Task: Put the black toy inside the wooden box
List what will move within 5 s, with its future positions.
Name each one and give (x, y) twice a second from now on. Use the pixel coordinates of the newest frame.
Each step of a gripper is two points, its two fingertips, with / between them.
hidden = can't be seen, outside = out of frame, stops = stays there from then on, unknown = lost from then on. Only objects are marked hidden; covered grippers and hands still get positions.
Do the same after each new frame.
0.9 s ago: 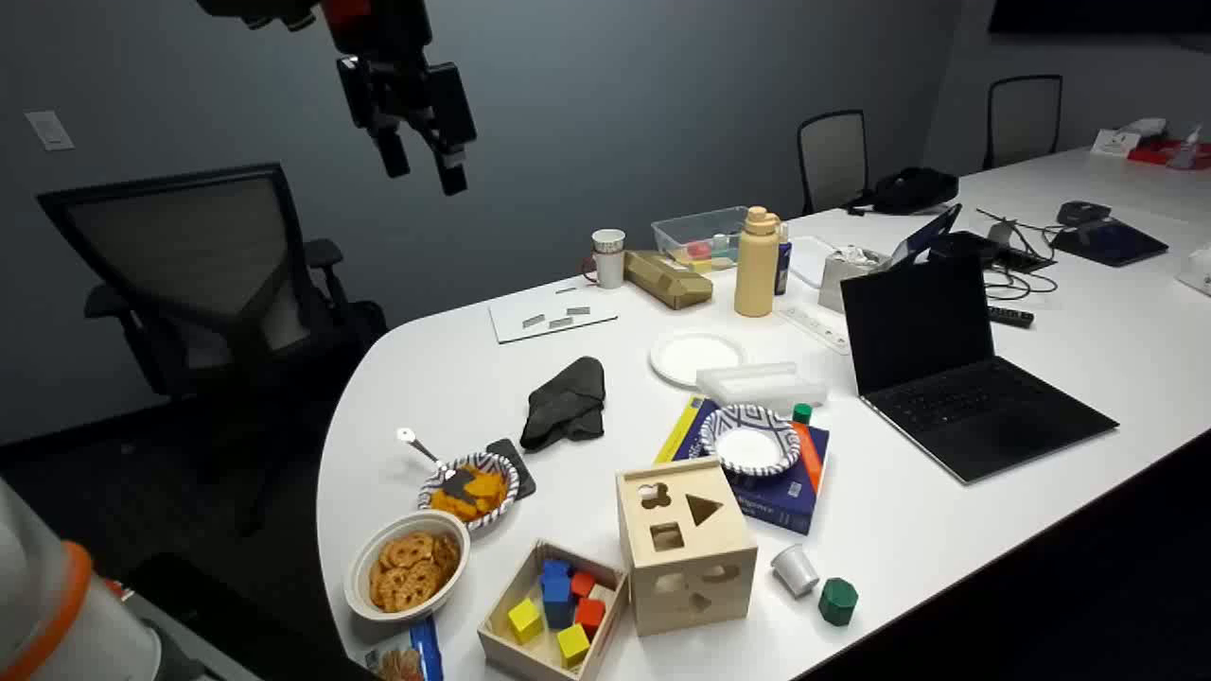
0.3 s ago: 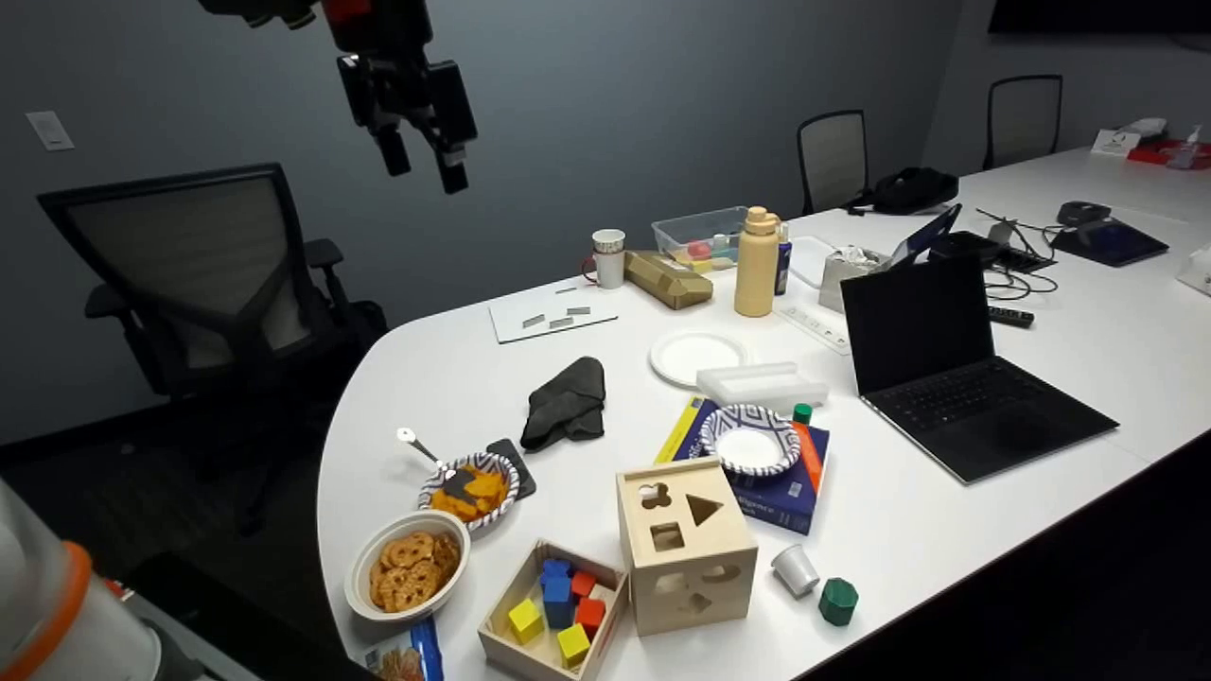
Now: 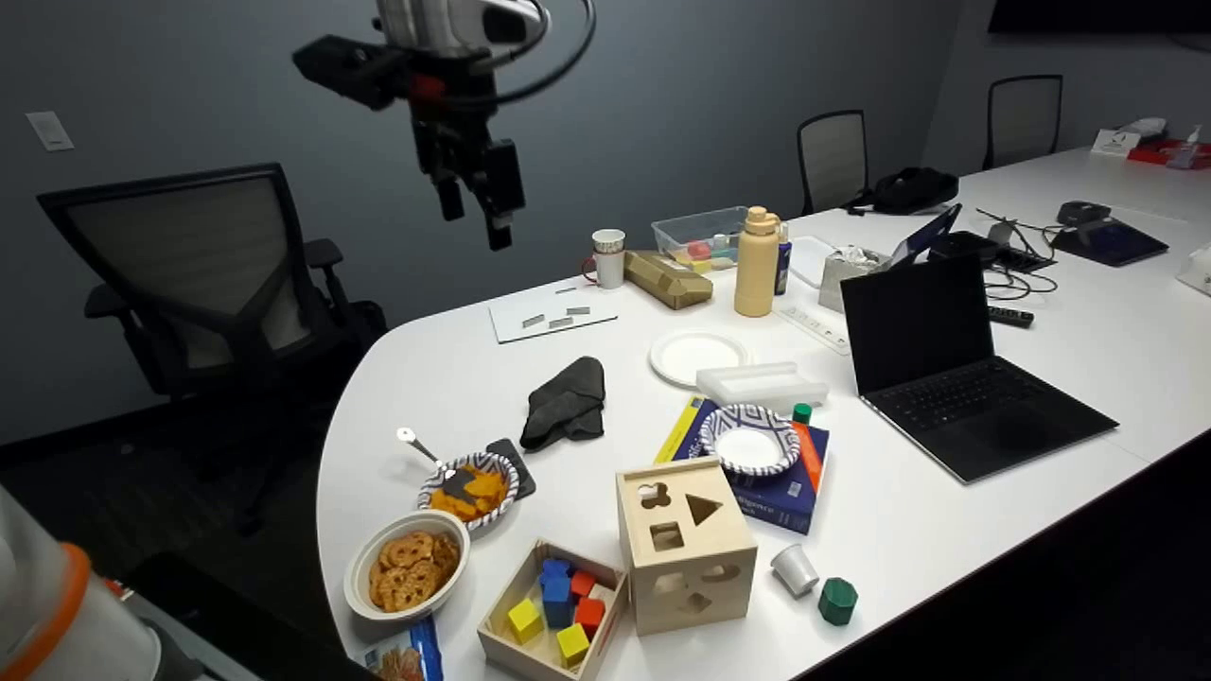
blue square block: (556, 602) (556, 602) (556, 602) (556, 602) (556, 602) (556, 602) (557, 602) (562, 603) (569, 603) (578, 597) (601, 539)
gripper: (503, 248)/(458, 222) (562, 370)/(542, 326) (565, 458)/(571, 406) (537, 526)/(566, 471) (521, 571)/(556, 514) (516, 606)/(552, 546) (528, 622)/(559, 558) (537, 623)/(562, 568) (548, 613)/(559, 589) (562, 596)/(569, 570) (592, 541)/(594, 516)

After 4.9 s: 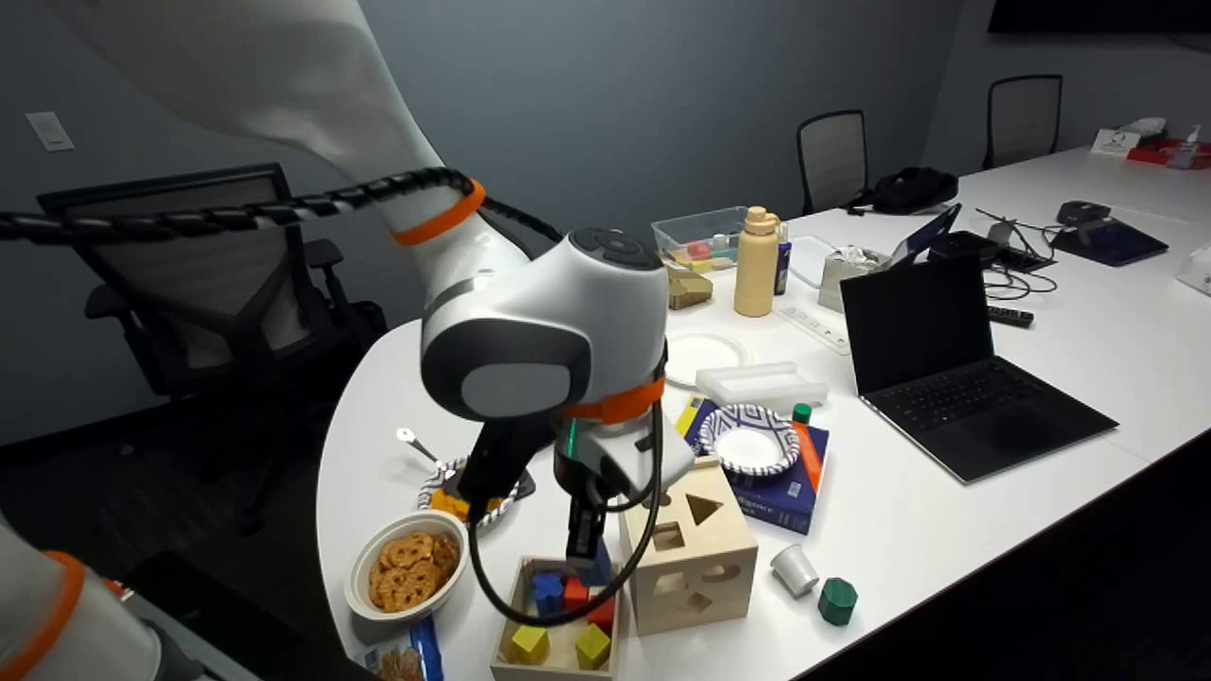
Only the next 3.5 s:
blue square block: (594, 564) (621, 470) (618, 477) (632, 491) (652, 505) (660, 518) (665, 525) (668, 528)
gripper: (581, 567)/(584, 541) (615, 467)/(613, 443) (613, 471)/(609, 447) (627, 501)/(623, 478) (651, 505)/(646, 483) (660, 517)/(654, 494) (666, 529)/(659, 505) (669, 532)/(661, 506)

